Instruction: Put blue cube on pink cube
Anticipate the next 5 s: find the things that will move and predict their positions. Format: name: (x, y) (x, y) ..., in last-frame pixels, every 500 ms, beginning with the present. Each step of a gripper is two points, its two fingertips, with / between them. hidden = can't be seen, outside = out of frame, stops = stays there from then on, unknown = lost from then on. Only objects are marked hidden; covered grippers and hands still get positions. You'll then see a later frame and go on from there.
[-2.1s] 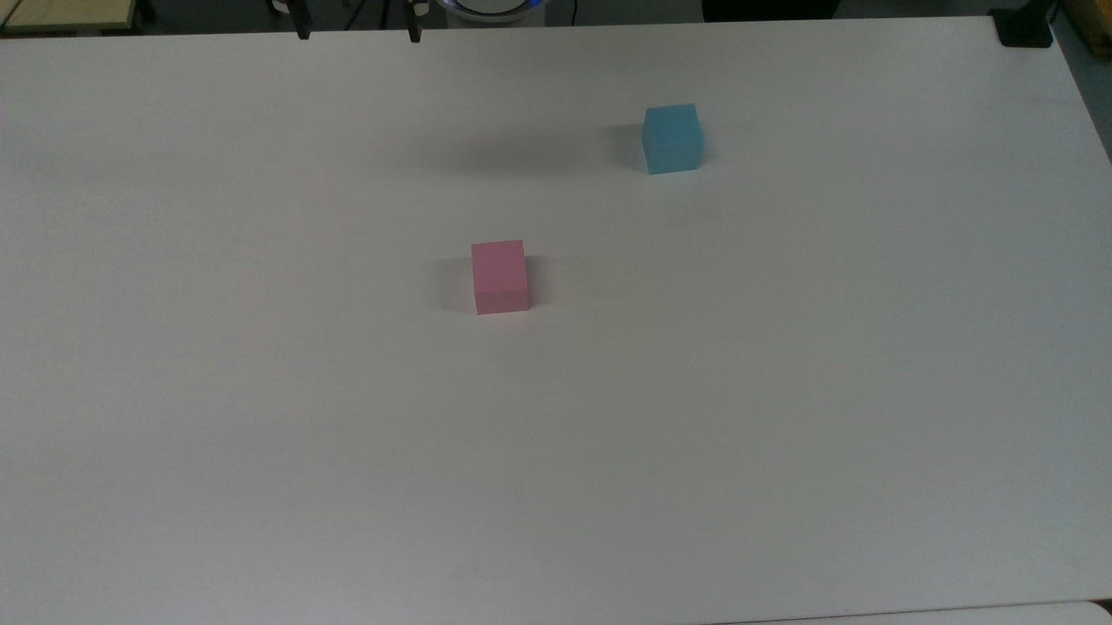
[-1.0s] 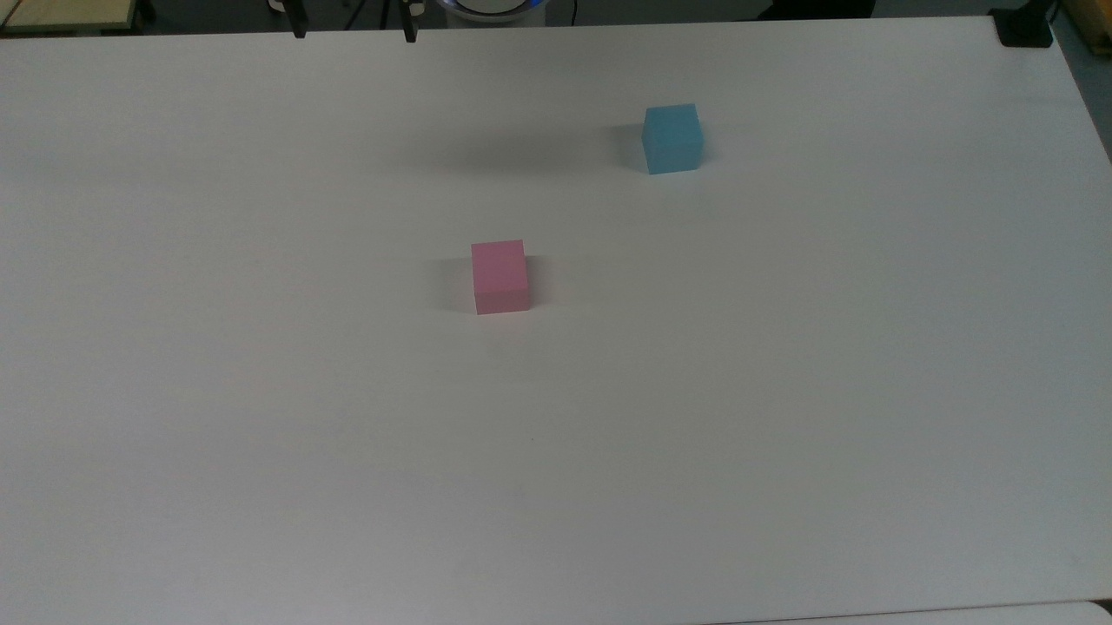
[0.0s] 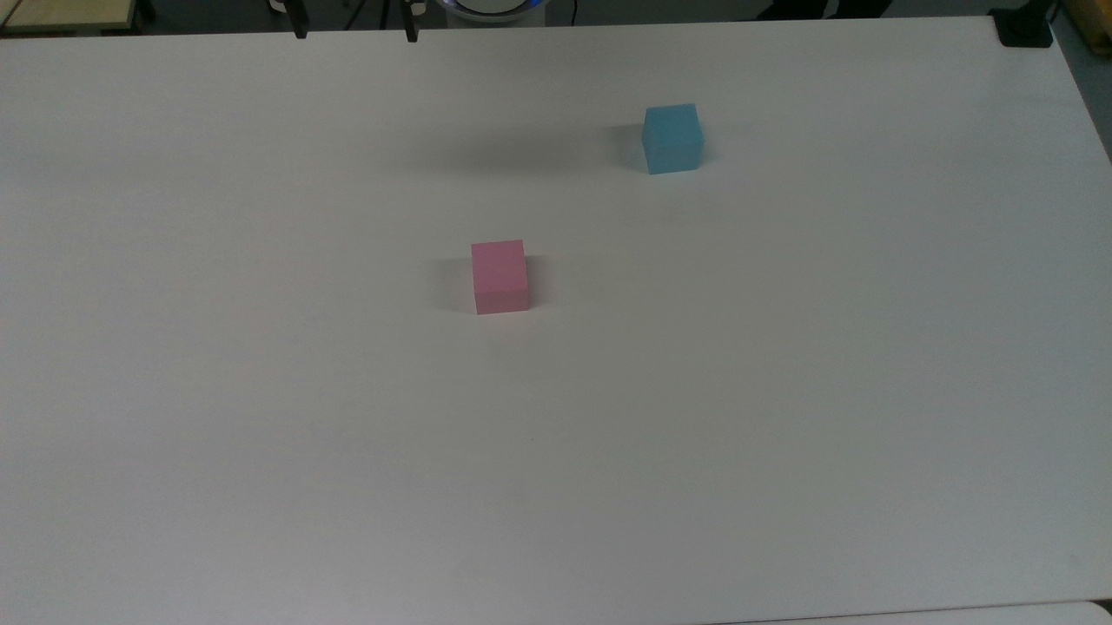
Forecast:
gripper: (301, 38)/(404, 38) (305, 37)/(408, 36) (307, 24)/(409, 21) (317, 6)/outside (486, 9)/(578, 0) (578, 66)/(656, 57) (654, 63)/(725, 48) (662, 94)/(729, 81) (644, 106)/(711, 95) (648, 125)/(695, 119) (652, 125)/(698, 122)

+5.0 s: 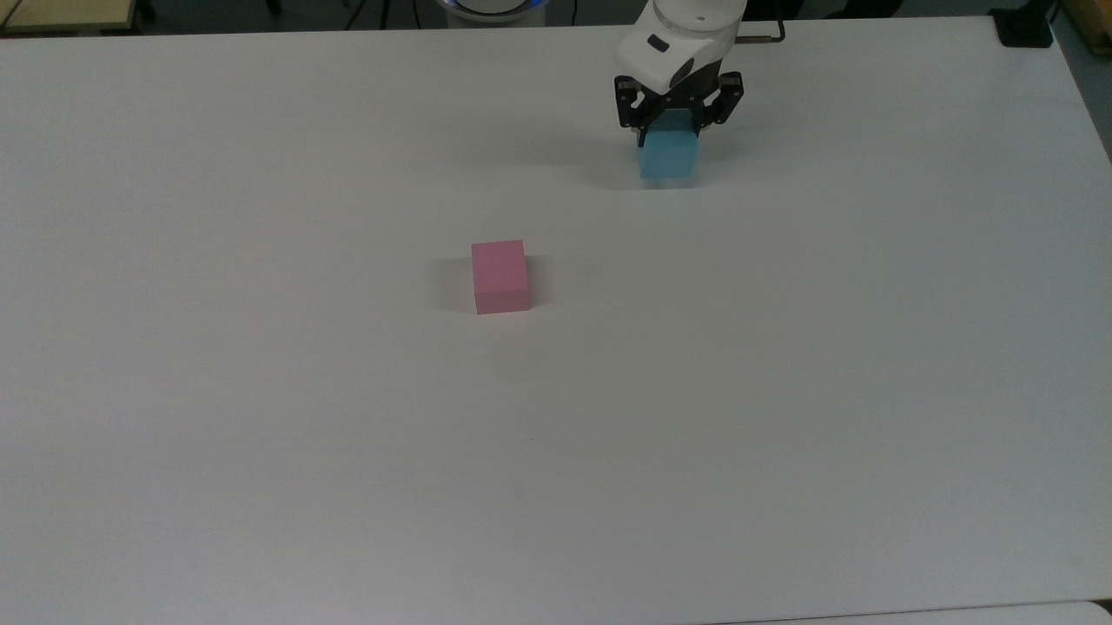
blue cube: (669, 141) (612, 136) (501, 129) (475, 142) (481, 149) (506, 185) (507, 222) (501, 224) (496, 235) stops
gripper: (652, 125)/(698, 122) (598, 125)/(649, 123) (469, 126)/(529, 123) (445, 139)/(507, 137) (450, 147)/(513, 144) (481, 184)/(541, 180) (483, 218)/(539, 215) (473, 215)/(527, 211) (471, 232)/(524, 230) (469, 236)/(521, 234) (458, 230)/(535, 229)

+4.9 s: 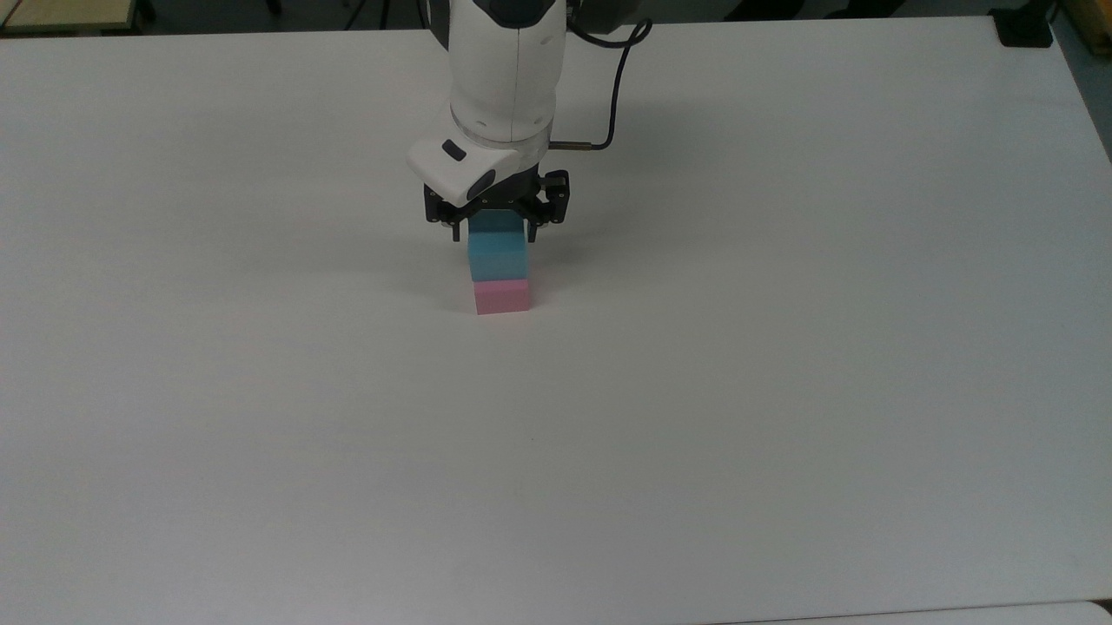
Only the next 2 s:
gripper: (465, 232)/(532, 231) (451, 227)/(532, 228) (389, 141)/(482, 152) (299, 42)/(402, 50) (288, 33)/(390, 43)

